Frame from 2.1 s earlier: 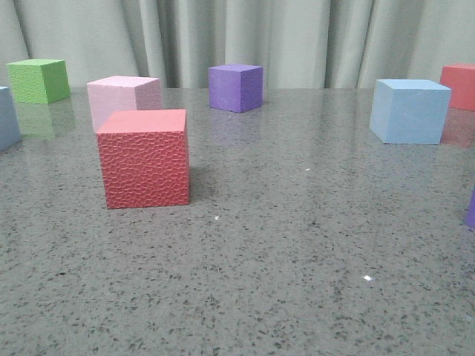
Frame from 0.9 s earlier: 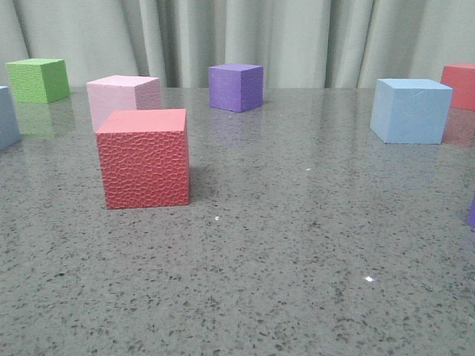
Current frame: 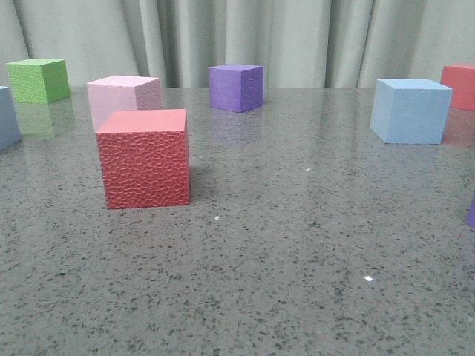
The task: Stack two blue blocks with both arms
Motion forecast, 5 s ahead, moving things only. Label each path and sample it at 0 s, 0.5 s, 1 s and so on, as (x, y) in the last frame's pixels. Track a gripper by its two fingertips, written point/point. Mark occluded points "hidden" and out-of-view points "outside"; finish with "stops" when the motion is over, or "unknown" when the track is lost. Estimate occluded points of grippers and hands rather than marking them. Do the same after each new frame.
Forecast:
light blue block: (410, 111) (410, 111) (410, 111) (410, 111) (410, 111) (410, 111) (412, 111) (396, 94) (337, 73) (280, 90) (268, 110)
robot's right gripper: outside outside outside outside (407, 27)/(464, 36) (385, 63)/(438, 72) (380, 99)/(427, 106) (382, 100)/(424, 107) (297, 52)/(338, 59) (246, 81)/(289, 88) (243, 98)/(285, 105)

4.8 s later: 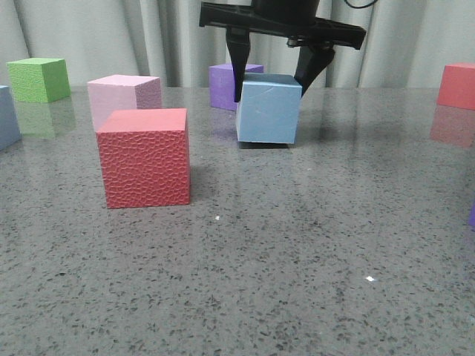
robot's right gripper: (243, 98)/(285, 105) (240, 98)/(285, 106) (236, 86)/(289, 96) outside outside outside outside outside outside stops

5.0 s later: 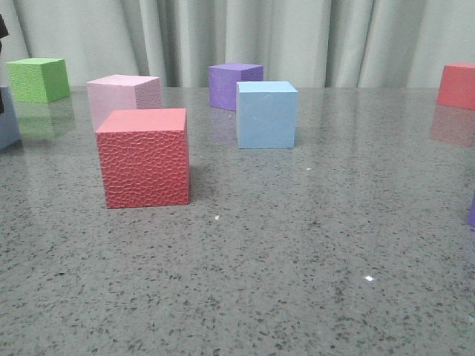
light blue block: (1, 119) (2, 118) (7, 110) (55, 42) (127, 18) (204, 28) (253, 41) (262, 49) (266, 56) stops
robot's left gripper: outside outside outside outside outside outside (235, 15)/outside (242, 25)/(275, 8) (237, 22)/outside outside outside

